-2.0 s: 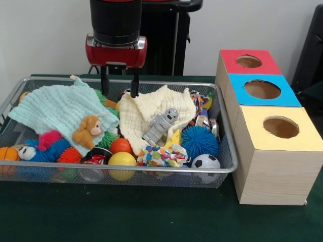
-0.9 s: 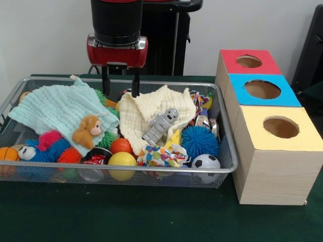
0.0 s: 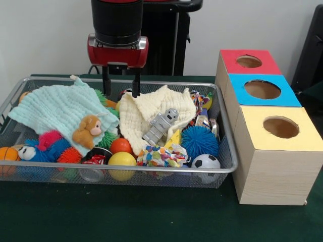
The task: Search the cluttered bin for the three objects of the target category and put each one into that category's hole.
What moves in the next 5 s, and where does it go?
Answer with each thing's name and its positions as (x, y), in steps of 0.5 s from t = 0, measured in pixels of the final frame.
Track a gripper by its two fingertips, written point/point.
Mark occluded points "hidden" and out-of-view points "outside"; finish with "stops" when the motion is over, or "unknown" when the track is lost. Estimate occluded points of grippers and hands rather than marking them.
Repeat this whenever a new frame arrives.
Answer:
gripper: (128, 96)/(108, 95) (131, 96)/(111, 95) (133, 96)/(113, 95) (134, 96)/(113, 95) (134, 96)/(114, 96) (135, 97)/(114, 96) (134, 100)/(113, 99) (133, 107)/(112, 106) (132, 112)/(111, 111) (137, 112)/(117, 112) (144, 114)/(124, 114)

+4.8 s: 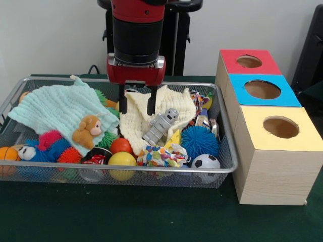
cream cloth: (151, 113) (151, 113) (151, 113) (151, 113) (151, 113) (151, 114) (152, 115) (152, 116) (152, 116) (149, 116) (143, 116)
gripper: (143, 113)/(123, 113) (146, 114)/(127, 114) (152, 113)/(134, 113) (152, 113)/(134, 113) (143, 110)/(126, 110) (135, 112)/(118, 112) (134, 117)/(117, 117) (127, 124)/(122, 124) (125, 126)/(125, 126) (120, 123)/(120, 123) (106, 121)/(106, 121)

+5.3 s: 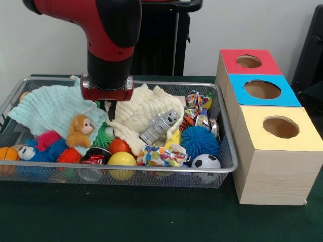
cream cloth: (141, 115) (136, 119) (127, 123) (121, 126) (114, 126) (111, 126) stops
silver toy robot: (159, 127) (159, 130) (158, 138) (154, 140) stops
gripper: (103, 120)/(103, 120) (97, 126)/(97, 126) (89, 130)/(89, 130) (83, 132)/(83, 132) (73, 124)/(73, 124) (67, 119)/(67, 119) (70, 118)/(48, 118) (74, 114)/(52, 114) (96, 110)/(75, 110) (119, 110)/(99, 111) (134, 115)/(115, 116)

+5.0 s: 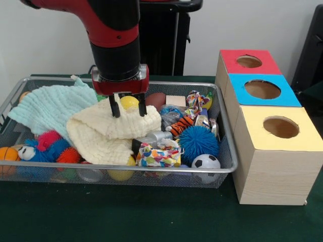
gripper: (135, 115)/(115, 116) (149, 116)/(131, 118) (168, 111)/(151, 113) (177, 112)/(160, 114) (175, 121)/(158, 123) (175, 122)/(158, 124) (175, 122)/(158, 124) (175, 122)/(158, 124) (177, 121)/(161, 123) (166, 122)/(166, 122) (162, 124)/(162, 124)

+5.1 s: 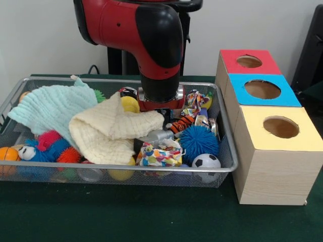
crushed clear plastic bottle: (164, 117) (164, 117) (164, 117) (164, 117) (164, 117) (164, 118) (163, 118) (163, 117) (161, 113) (159, 110) (158, 109)
yellow ball: (128, 107) (128, 107) (128, 107) (128, 107) (128, 107) (128, 107) (126, 104) (126, 103) (125, 101) (124, 100) (123, 99)
crushed black can: (129, 95) (129, 95) (129, 95) (129, 95) (129, 95) (129, 95) (125, 94) (125, 94) (122, 92) stops
gripper: (162, 124)/(162, 124) (161, 124)/(161, 124) (162, 124)/(162, 124) (161, 124)/(161, 124) (161, 125)/(161, 125) (161, 125)/(161, 125) (170, 127)/(155, 128) (170, 126)/(154, 127) (168, 123)/(152, 124) (164, 119)/(148, 120) (163, 118)/(147, 118)

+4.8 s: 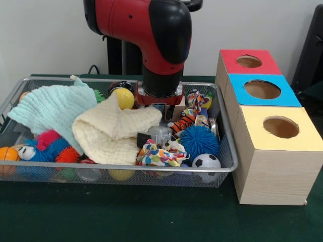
crushed clear plastic bottle: (158, 109) (158, 109) (152, 101) (146, 94) (142, 90) (142, 89) (139, 88) (137, 88) (139, 89) (152, 92) (159, 94)
yellow ball: (123, 99) (123, 99) (120, 98) (117, 97) (117, 97) (118, 97) (124, 101) (128, 104) stops
brown toy football: hidden hidden hidden (143, 95) (143, 95) (143, 95) (142, 94) (141, 94) (146, 101) (148, 105) (148, 106)
crushed black can: (121, 91) (121, 91) (118, 89) (115, 89) (114, 89) (114, 89) (115, 89) (116, 90) (116, 91) (116, 92) (117, 93)
gripper: (163, 118)/(147, 119) (163, 118)/(147, 118) (160, 113)/(144, 113) (151, 104)/(135, 103) (149, 102)/(133, 101) (149, 101)/(134, 100) (147, 100)/(135, 100) (141, 100)/(141, 100) (141, 100)/(141, 100) (139, 103)/(139, 103) (138, 104)/(138, 104)

